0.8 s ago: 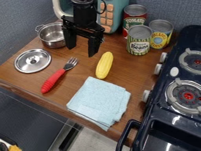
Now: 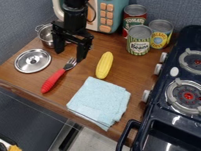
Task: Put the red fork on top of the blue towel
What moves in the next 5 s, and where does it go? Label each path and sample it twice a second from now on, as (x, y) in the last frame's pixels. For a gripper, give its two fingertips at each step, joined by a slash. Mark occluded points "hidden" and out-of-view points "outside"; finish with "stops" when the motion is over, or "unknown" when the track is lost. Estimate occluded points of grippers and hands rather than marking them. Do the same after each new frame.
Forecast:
red-handled fork: (59, 75) (59, 75) (59, 75) (59, 75) (59, 75) (59, 75) (60, 76) (60, 74) (55, 60) (63, 50) (80, 48)
black robot gripper: (59, 52)/(80, 61) (32, 65)/(52, 72) (41, 67)/(60, 75) (49, 68)/(67, 76) (47, 69)/(65, 77) (50, 73)/(68, 80) (54, 75)/(67, 80) (56, 73)/(64, 77) (51, 60)/(60, 63) (58, 50)/(67, 54) (75, 48)/(85, 52)

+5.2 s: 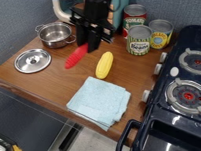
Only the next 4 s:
red-handled fork: (87, 48) (96, 57) (99, 62) (94, 70) (94, 82) (93, 83) (92, 87) (92, 90) (92, 90)
black robot gripper: (82, 47)/(91, 51) (91, 56)/(101, 61) (94, 62)/(104, 67) (90, 70)/(99, 74) (90, 81)/(99, 85) (89, 82)/(98, 86) (87, 86)/(96, 90) (80, 76)/(96, 84) (71, 61)/(91, 70)

